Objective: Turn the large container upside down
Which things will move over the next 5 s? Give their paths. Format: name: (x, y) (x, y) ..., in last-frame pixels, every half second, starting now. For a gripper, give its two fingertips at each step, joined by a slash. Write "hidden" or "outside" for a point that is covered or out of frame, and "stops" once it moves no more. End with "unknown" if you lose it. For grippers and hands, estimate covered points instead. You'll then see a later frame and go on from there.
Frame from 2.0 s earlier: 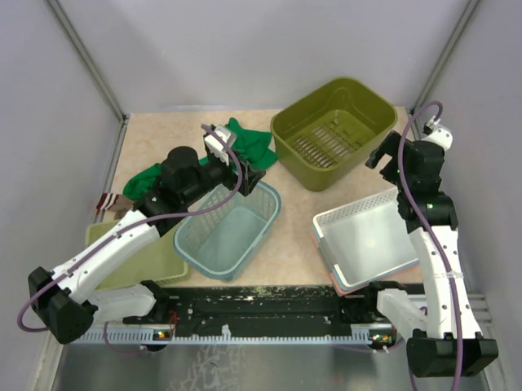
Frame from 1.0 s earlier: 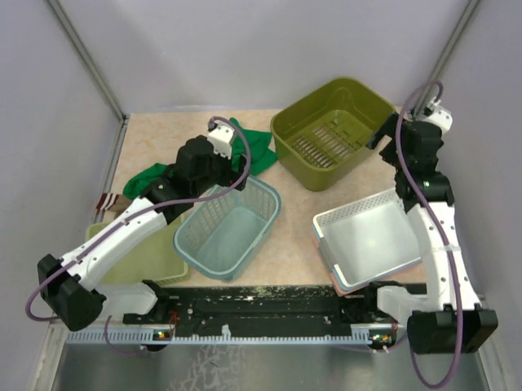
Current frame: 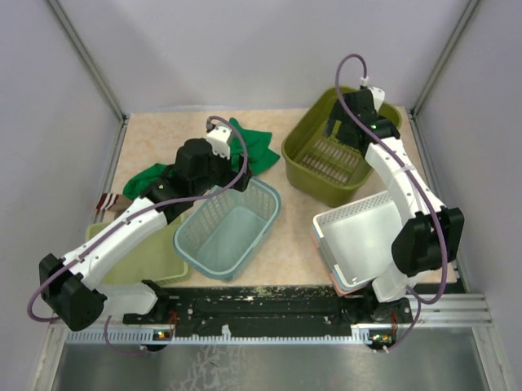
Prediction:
large olive green tub: (340, 145) (339, 142) (335, 141) (297, 119) (291, 119) (320, 128) (339, 130) (339, 130) (339, 130) (336, 131) (332, 132)
robot's left gripper: (225, 162)/(252, 172) (217, 160)/(245, 167) (215, 164)/(243, 170) (218, 167)/(246, 175) (229, 164)/(255, 173) (248, 165)/(271, 174) (259, 158)/(280, 167) (292, 163)/(303, 163) (303, 159)/(311, 159) (316, 159)/(318, 158) (312, 154)/(312, 154)
robot's right gripper: (329, 132)/(358, 142) (279, 118)/(305, 125) (285, 138)/(295, 141) (288, 113)/(289, 114) (304, 116)/(304, 119) (343, 119)/(342, 127) (361, 120)/(359, 129) (361, 120)/(358, 129) (359, 119)/(356, 128) (357, 118)/(353, 127) (354, 118)/(352, 132)

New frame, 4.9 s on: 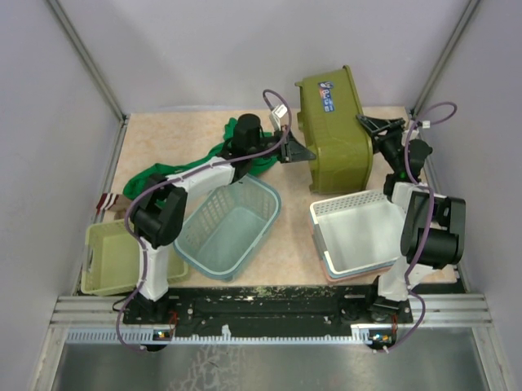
large olive green tub: (335, 132) (321, 132) (317, 130) (305, 137) (309, 133) (312, 134) (314, 140) (314, 140) (313, 140) (328, 144) (366, 142)
robot's left gripper: (315, 156)/(315, 156) (302, 145)/(302, 145) (298, 139)/(298, 139) (310, 138)/(310, 138) (320, 136)/(320, 136) (322, 131)/(330, 131) (276, 109)/(288, 109) (229, 150)/(243, 149) (231, 157)/(244, 156) stops
robot's right gripper: (355, 118)/(352, 128) (349, 120)/(355, 134) (352, 124)/(362, 136) (351, 147)/(363, 161) (371, 161)/(391, 176) (388, 154)/(412, 171) (340, 162)/(364, 173) (328, 157)/(343, 166) (336, 163)/(339, 165) (371, 159)/(371, 159) (421, 162)/(421, 163)

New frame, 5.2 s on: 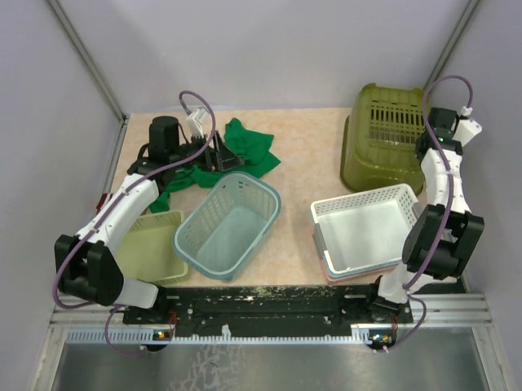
teal perforated basket: (228, 227) (228, 227) (228, 227) (228, 227) (239, 160) (295, 134) (319, 150) (319, 150) (319, 150) (317, 149) (291, 142)
robot's left gripper: (230, 161)/(244, 161) (209, 159)/(232, 164) (243, 202)/(268, 216) (254, 237)/(265, 242) (263, 162)/(265, 162) (303, 121)/(304, 121) (303, 135)/(313, 126) (282, 113)/(305, 119) (288, 138)/(307, 147) (292, 149)/(297, 151) (255, 148)/(256, 147)
robot's right gripper: (430, 161)/(431, 162) (402, 118)/(425, 136) (325, 151)/(353, 159) (343, 148)/(371, 158) (350, 144)/(378, 156) (365, 144)/(395, 157) (358, 151)/(387, 164) (348, 155)/(375, 167) (354, 154)/(381, 167) (356, 157)/(382, 170) (357, 157)/(384, 170)

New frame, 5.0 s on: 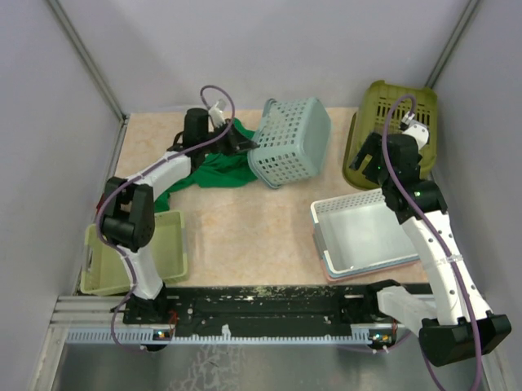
teal perforated basket: (290, 142) (303, 139) (309, 136) (313, 136) stops
white perforated basket: (371, 231) (371, 231) (371, 231) (371, 231) (371, 231) (371, 231) (373, 231) (381, 234) (387, 223) (381, 196) (359, 150)
blue shallow basket: (371, 235) (371, 235) (371, 235) (371, 235) (371, 235) (371, 235) (372, 235) (379, 238) (384, 232) (380, 219) (379, 218)
pink shallow basket: (370, 238) (370, 238) (370, 238) (370, 238) (370, 238) (370, 238) (372, 239) (377, 241) (380, 236) (376, 226) (376, 225)
robot's left gripper: (257, 147)/(257, 146) (267, 149)/(268, 148) (268, 150)/(281, 141) (235, 162)/(256, 161) (244, 210)/(265, 215) (246, 207)/(268, 212) (246, 207)/(268, 213) (246, 205)/(268, 212) (247, 199)/(269, 206) (248, 187)/(270, 195) (215, 159)/(240, 162)
robot's right gripper: (357, 157)/(384, 170) (357, 157)/(384, 170) (358, 162)/(385, 175) (359, 175)/(386, 187) (349, 184)/(374, 197) (346, 191)/(363, 210) (356, 194)/(364, 204) (365, 199)/(366, 200) (371, 191)/(372, 192) (379, 166)/(380, 167) (367, 135)/(368, 135)

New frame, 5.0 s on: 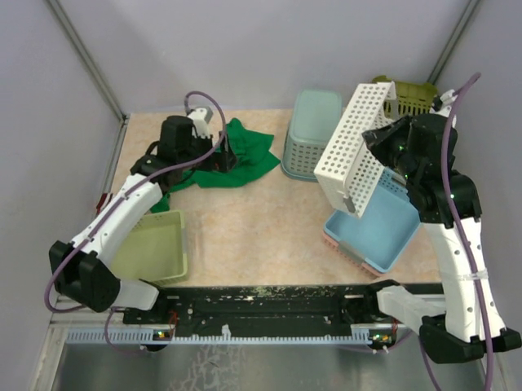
white perforated basket: (357, 147) (276, 147) (234, 189) (229, 203) (227, 214) (228, 219) (239, 220) (250, 220) (254, 226) (264, 230) (264, 230)
robot's left gripper: (212, 158)/(238, 160) (172, 152)/(198, 145) (153, 152)/(178, 141) (154, 152)/(179, 141) (156, 155)/(180, 143) (160, 157)/(184, 146) (161, 156)/(184, 145) (162, 156)/(186, 145) (162, 156)/(186, 146) (165, 203)/(192, 192) (166, 231)/(188, 217)
robot's right gripper: (365, 133)/(365, 134) (274, 136)/(274, 137) (229, 174)/(229, 174) (225, 188)/(226, 188) (224, 198)/(224, 199) (233, 209)/(234, 209) (255, 208)/(255, 208) (267, 204)/(268, 205) (291, 220)/(295, 222) (291, 197)/(311, 202) (291, 198)/(311, 201)

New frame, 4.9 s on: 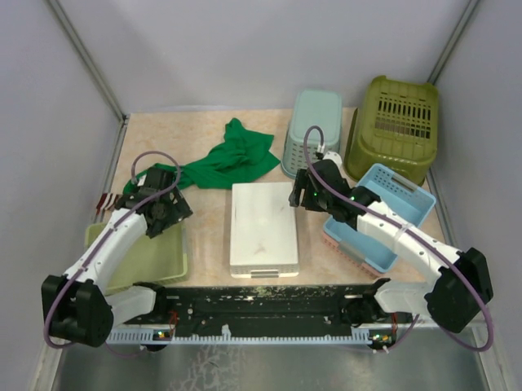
light green shallow basket: (135, 253) (150, 247) (155, 247) (154, 247) (143, 244) (158, 194) (190, 89) (184, 86) (182, 106) (186, 120) (189, 130)
green cloth: (208, 165) (208, 165) (208, 165) (208, 165) (208, 165) (208, 165) (210, 166) (210, 166) (210, 166) (218, 166) (222, 165)
robot's left gripper: (162, 231)/(186, 216) (197, 226)/(221, 218) (170, 213)/(194, 198) (163, 227)/(178, 209) (172, 222)/(175, 219) (173, 175)/(173, 175) (200, 97)/(200, 97) (193, 98)/(193, 98) (188, 116)/(188, 116) (182, 128)/(182, 128) (182, 145)/(181, 145)
robot's right gripper: (291, 198)/(312, 201) (291, 198)/(312, 201) (290, 198)/(310, 201) (287, 200)/(307, 202) (287, 201)/(307, 203) (289, 199)/(309, 200) (295, 188)/(316, 191) (297, 189)/(318, 192) (293, 192)/(314, 194) stops

